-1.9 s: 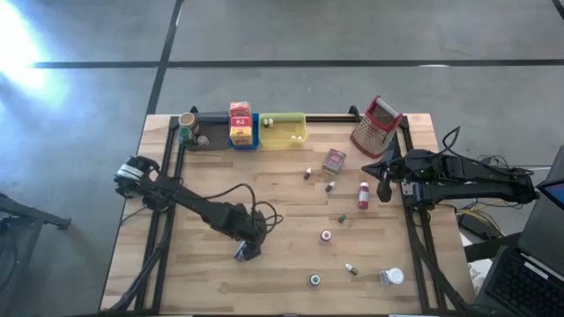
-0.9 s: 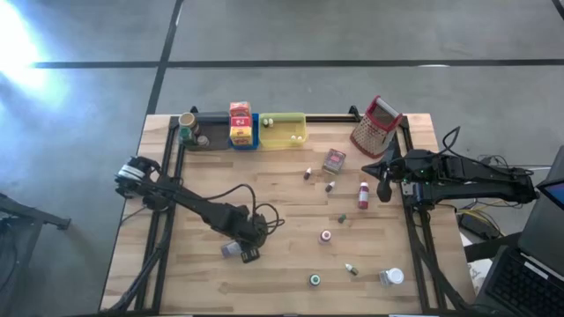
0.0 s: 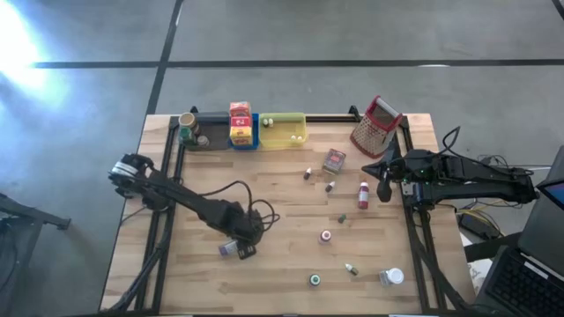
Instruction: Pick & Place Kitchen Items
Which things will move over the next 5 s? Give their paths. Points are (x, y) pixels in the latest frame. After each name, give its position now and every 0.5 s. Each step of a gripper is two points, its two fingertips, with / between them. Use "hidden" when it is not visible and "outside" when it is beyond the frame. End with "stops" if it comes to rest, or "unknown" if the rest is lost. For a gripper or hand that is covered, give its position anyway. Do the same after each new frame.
purple bottle with white cap: (230, 247) (229, 249) (229, 249) (228, 249) (229, 249) (238, 245) (272, 232) (286, 224) stops
robot's left gripper: (246, 230)/(251, 241) (239, 230)/(246, 246) (240, 229)/(246, 244) (240, 232)/(245, 243) (244, 235)/(246, 242) (255, 235)/(256, 243) (296, 228)/(295, 237) (289, 211)/(289, 219) stops

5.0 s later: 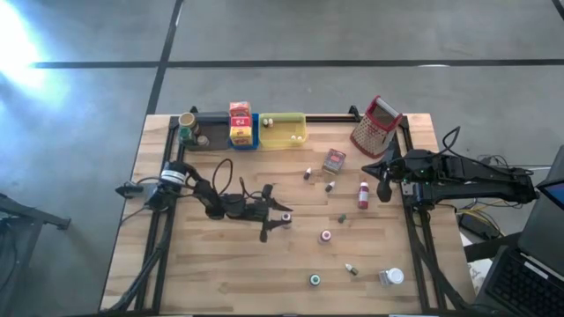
robot's left gripper: (293, 210)/(293, 221) (291, 208)/(290, 223) (271, 190)/(272, 205) stops
robot's right gripper: (362, 169)/(362, 169) (362, 169)/(362, 169) (362, 169)/(362, 169) (362, 169)/(362, 169) (362, 169)/(362, 169) (361, 166)/(361, 166) (347, 158)/(347, 158) (338, 163)/(338, 163) (343, 188)/(344, 185) (349, 217)/(352, 209) (347, 222)/(350, 213)

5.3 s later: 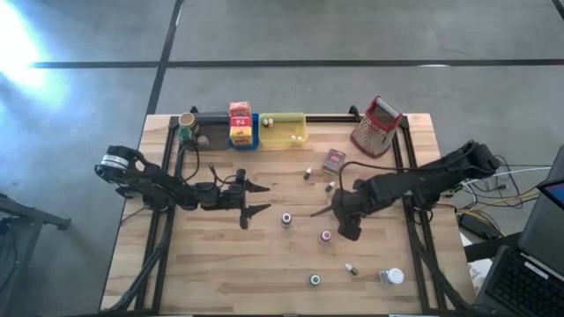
robot's right gripper: (345, 219)/(347, 212) (341, 220)/(345, 212) (341, 220)/(345, 212) (342, 220)/(345, 213) (342, 219)/(345, 213) (342, 218)/(344, 214) (342, 218)/(344, 214) (337, 206)/(339, 203) (321, 165)/(322, 161) (310, 138)/(311, 134) (299, 121)/(301, 117)

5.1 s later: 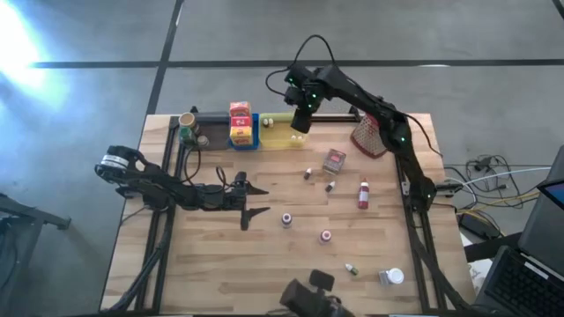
robot's right gripper: (299, 119)/(300, 116) (301, 120)/(302, 118) (298, 125)/(300, 122) (299, 133)/(300, 130) (298, 136)/(300, 133) (297, 136)/(299, 131) (297, 135)/(298, 132) (297, 136)/(299, 129) (295, 130)/(298, 123) (310, 131)/(311, 126) (330, 154)/(331, 150)

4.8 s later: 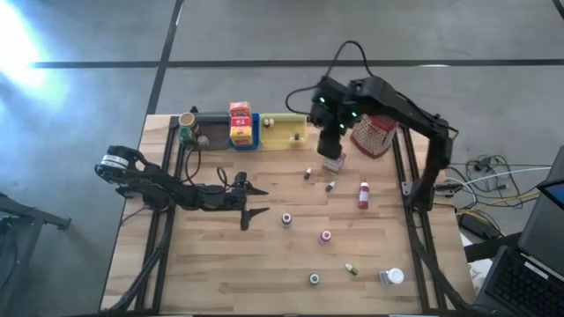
robot's left gripper: (269, 193)/(270, 208) (269, 193)/(270, 208) (269, 193)/(270, 208) (269, 193)/(270, 208) (269, 193)/(270, 208) (269, 193)/(270, 208) (265, 181)/(269, 195) (245, 160)/(256, 169) stops
robot's right gripper: (321, 143)/(322, 139) (347, 177)/(348, 172) (354, 219)/(356, 212) (353, 244)/(357, 237) (339, 259)/(344, 253) (340, 267)/(348, 259) (341, 269)/(350, 260) stops

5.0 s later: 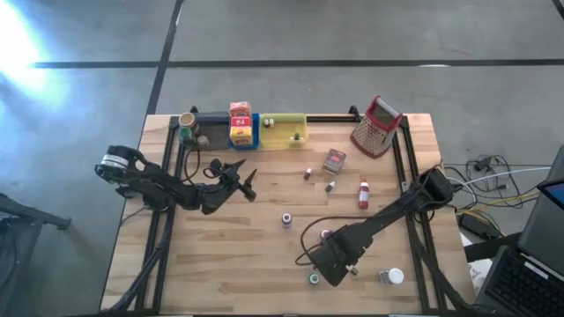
small olive dropper bottle with white cap: (352, 269) hidden hidden hidden hidden hidden hidden (306, 183) (297, 180) (295, 184) (292, 189)
robot's right gripper: (344, 271)/(352, 262) (344, 275)/(352, 265) (347, 273)/(354, 264) (347, 273)/(352, 267) (349, 273)/(351, 271) (352, 264)/(354, 262) (334, 211)/(337, 208) (302, 183)/(304, 180) (295, 180)/(296, 176) (291, 186)/(292, 181) (290, 191)/(290, 186)

